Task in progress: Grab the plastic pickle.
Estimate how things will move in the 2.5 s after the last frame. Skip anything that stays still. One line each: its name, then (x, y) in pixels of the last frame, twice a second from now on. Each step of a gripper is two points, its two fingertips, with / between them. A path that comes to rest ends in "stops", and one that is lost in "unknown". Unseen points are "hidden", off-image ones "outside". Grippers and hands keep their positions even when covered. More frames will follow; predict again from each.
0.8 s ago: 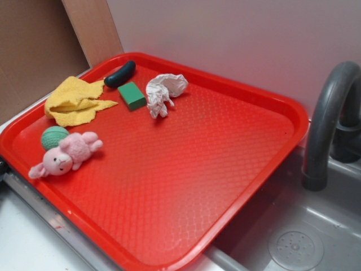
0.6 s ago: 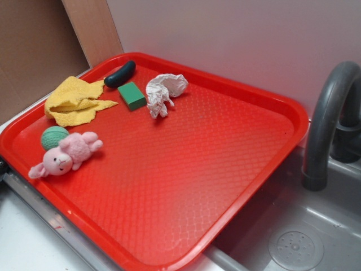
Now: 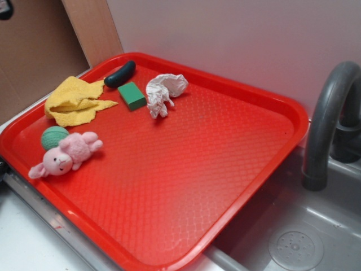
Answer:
dark green plastic pickle: (121, 75) (121, 75) (121, 75) (119, 75) (112, 73) (105, 71)
black robot gripper: (0, 20)/(5, 16) (34, 14)/(65, 11) (67, 43)/(99, 41) (93, 67)/(125, 67) (92, 70)/(120, 72) (91, 73)/(114, 77)

